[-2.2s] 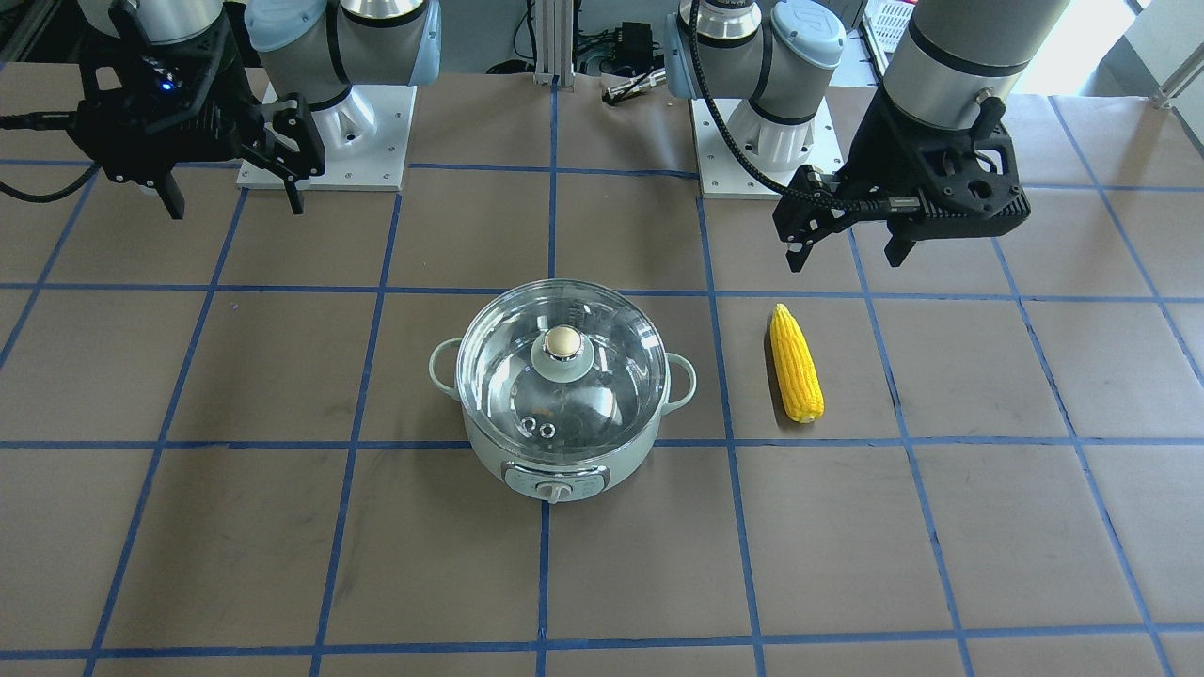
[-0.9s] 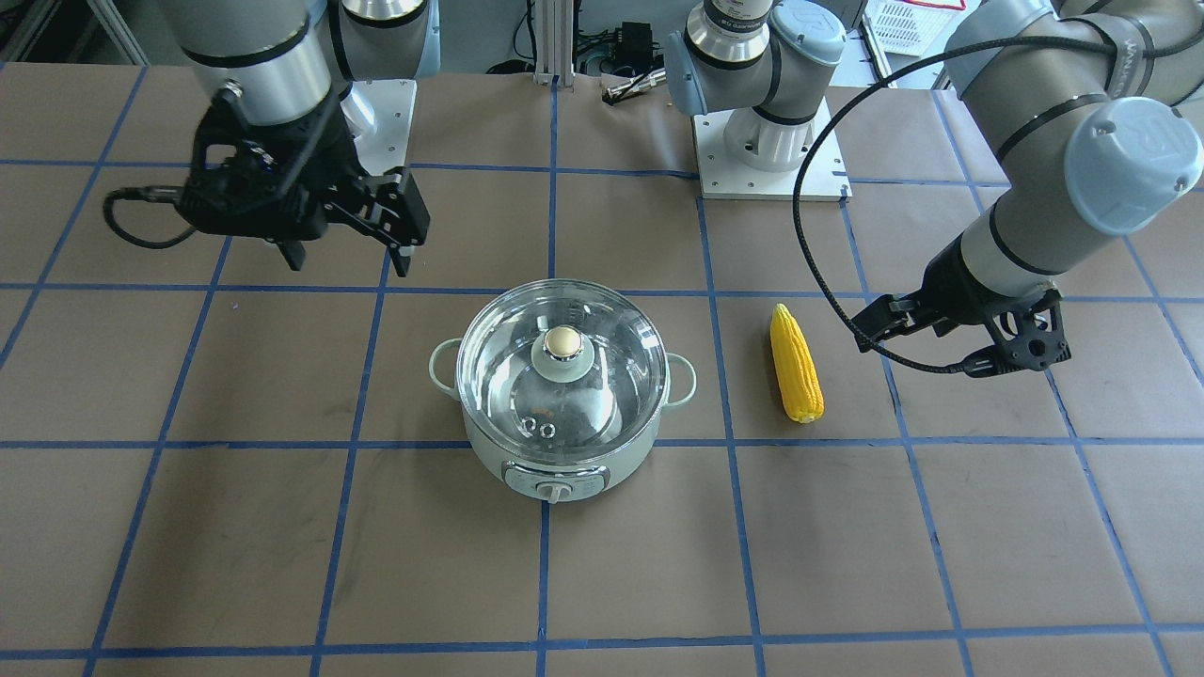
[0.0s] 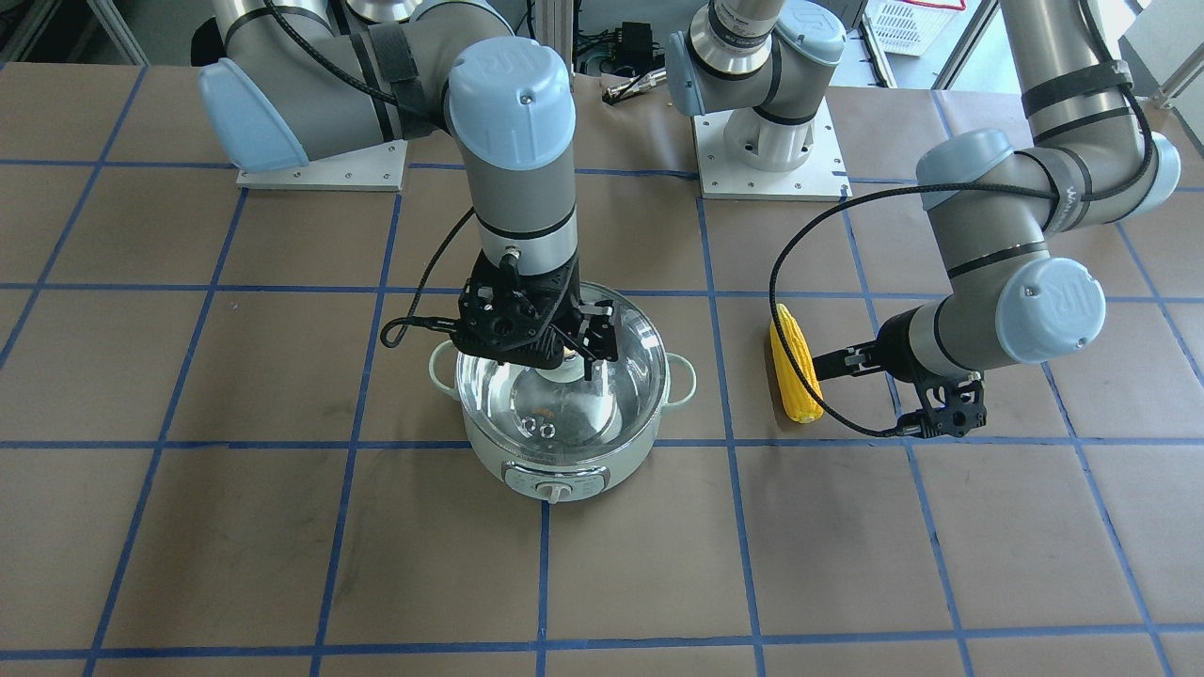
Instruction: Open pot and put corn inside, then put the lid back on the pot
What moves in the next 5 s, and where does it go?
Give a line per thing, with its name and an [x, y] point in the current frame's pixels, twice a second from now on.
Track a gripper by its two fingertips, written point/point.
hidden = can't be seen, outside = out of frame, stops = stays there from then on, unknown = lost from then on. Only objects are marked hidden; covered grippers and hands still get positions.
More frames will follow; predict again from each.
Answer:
glass pot lid with knob: [563, 365] [563, 365] [563, 365] [563, 365] [561, 365] [550, 361] [428, 337] [243, 303] [206, 298] [178, 296] [151, 293]
yellow corn cob: [796, 365] [796, 365] [796, 365] [796, 365] [797, 365] [803, 357] [783, 346] [747, 335] [685, 341] [622, 347] [559, 354]
robot's left gripper: [882, 358]/[820, 371] [871, 370]/[811, 382] [843, 367]/[787, 379] [832, 361]/[777, 373] [821, 368]/[772, 378] [812, 367]/[785, 372] [834, 341]/[805, 346] [764, 337]/[739, 340] [642, 312]/[615, 312] [572, 336]/[546, 335] [569, 365]/[545, 366]
robot's right gripper: [585, 380]/[505, 364] [597, 380]/[534, 367] [584, 372]/[536, 361] [586, 369]/[536, 358] [579, 362]/[539, 354] [581, 361]/[539, 353] [468, 325]/[419, 322] [264, 283]/[207, 283] [171, 275]/[112, 278] stops

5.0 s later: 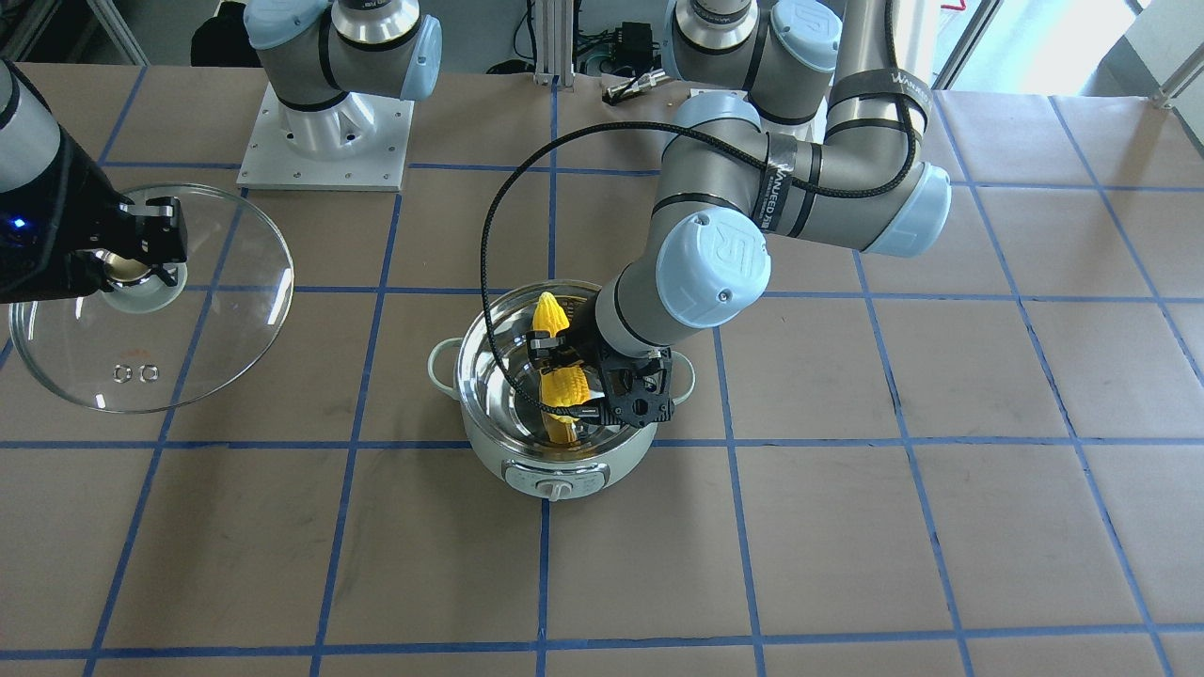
glass pot lid with knob: [150, 293] [200, 299] [250, 305] [303, 311] [395, 327] [488, 342] [566, 356] stops
yellow corn cob: [559, 354] [557, 366] [555, 379] [553, 391] stops
robot's left gripper: [569, 365]/[545, 366] [585, 364]/[532, 369] [653, 374]/[577, 380] [799, 377]/[710, 377] [903, 328]/[809, 331] [915, 301]/[818, 305] [911, 298]/[813, 302] [897, 300]/[802, 304] [896, 302]/[801, 305] [896, 302]/[800, 305] [883, 295]/[788, 297]
robot's right gripper: [165, 274]/[107, 278] [167, 276]/[108, 279] [191, 277]/[133, 280] [335, 291]/[279, 293] [501, 321]/[452, 326] [571, 337]/[526, 342] [587, 341]/[544, 346] [587, 345]/[545, 350] [584, 347]/[542, 352] [584, 351]/[542, 355] [587, 360]/[545, 365]

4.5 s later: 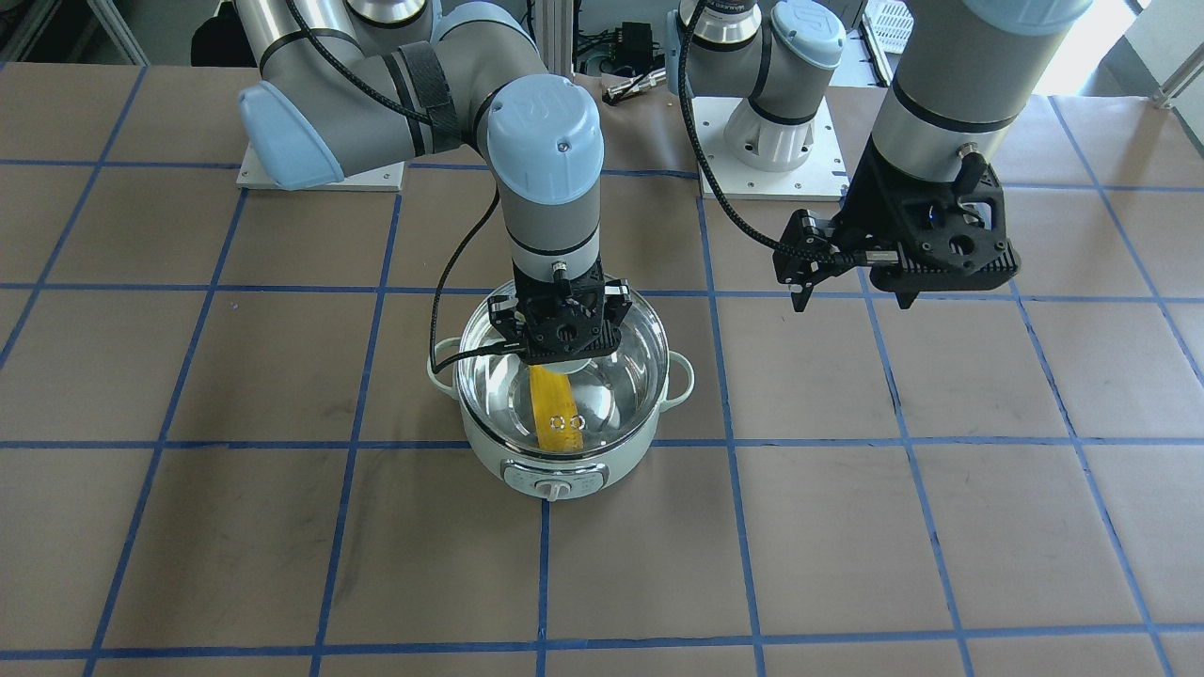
robot's left gripper: [896, 302]/[800, 305] [883, 295]/[788, 296] [877, 290]/[783, 290] [877, 281]/[782, 280] [866, 282]/[774, 282] [866, 281]/[775, 281] [868, 277]/[776, 276] stops

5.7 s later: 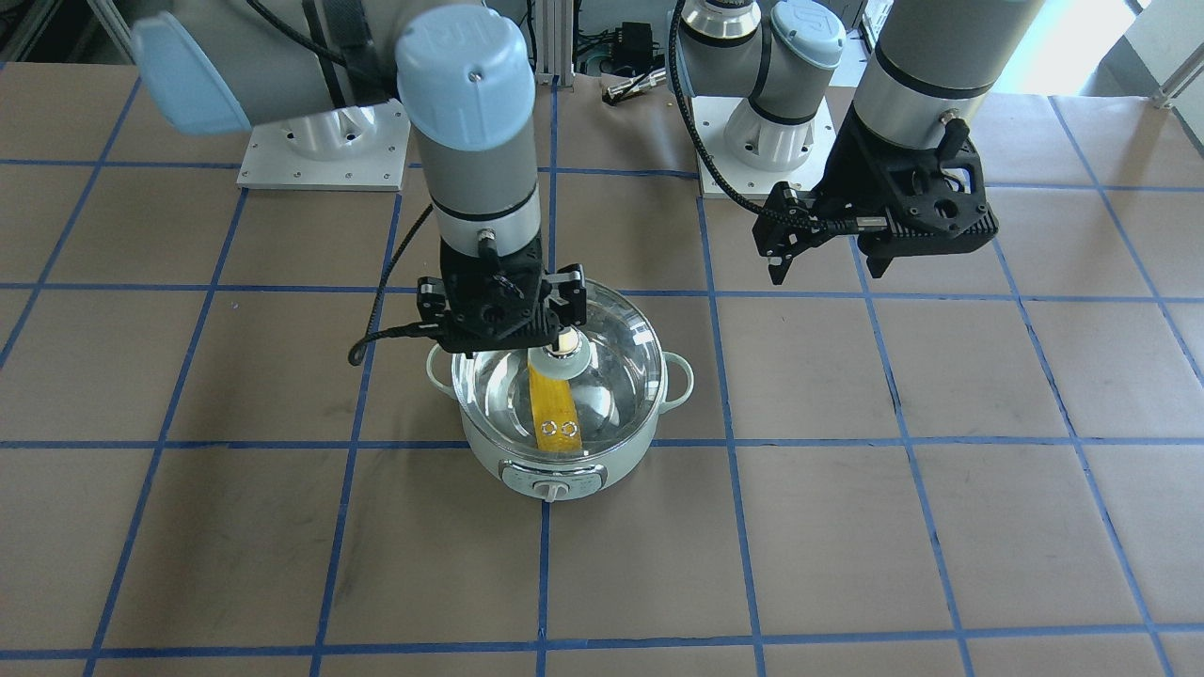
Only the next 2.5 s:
robot's right gripper: [552, 350]/[473, 355] [405, 236]/[307, 240] [338, 199]/[238, 198] [343, 203]/[247, 207] [309, 211]/[210, 216] [297, 213]/[196, 217]

